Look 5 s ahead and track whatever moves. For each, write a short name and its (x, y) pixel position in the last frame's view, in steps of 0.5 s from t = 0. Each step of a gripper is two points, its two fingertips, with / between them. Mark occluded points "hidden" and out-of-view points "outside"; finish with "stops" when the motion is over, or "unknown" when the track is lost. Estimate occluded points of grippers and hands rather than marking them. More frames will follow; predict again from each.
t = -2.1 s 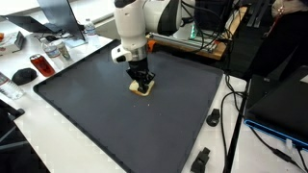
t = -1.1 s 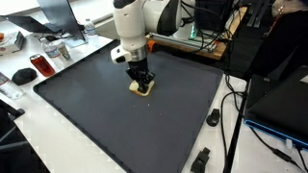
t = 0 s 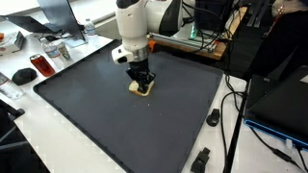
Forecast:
gripper: (141, 86)/(145, 88) (141, 87)/(145, 88) (141, 87)/(145, 88) (141, 87)/(145, 88) (141, 87)/(145, 88) (141, 87)/(145, 88) (141, 87)/(145, 88) (141, 87)/(145, 88) (141, 86)/(145, 87) (142, 82)/(145, 83) (140, 78)/(143, 80)

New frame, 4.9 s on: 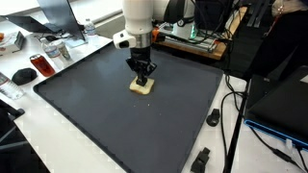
gripper: (140, 78)/(144, 80) (141, 77)/(145, 79) (145, 79)/(148, 81) (147, 85)/(151, 87) (146, 88)/(150, 90) (139, 87)/(143, 89) (132, 85)/(137, 87) (128, 85)/(132, 85) (124, 84)/(127, 85) (120, 83)/(123, 83) (119, 84)/(121, 83)

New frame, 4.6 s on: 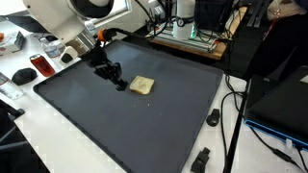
gripper: (119, 84)/(122, 83) (119, 84)/(121, 83) (120, 84)/(122, 83) (125, 79)/(128, 78) (128, 71)/(131, 70) (133, 67)/(137, 67) (141, 68)/(145, 68) (148, 69)/(151, 69) (148, 70)/(152, 71) (145, 70)/(149, 71) (143, 75)/(147, 77)

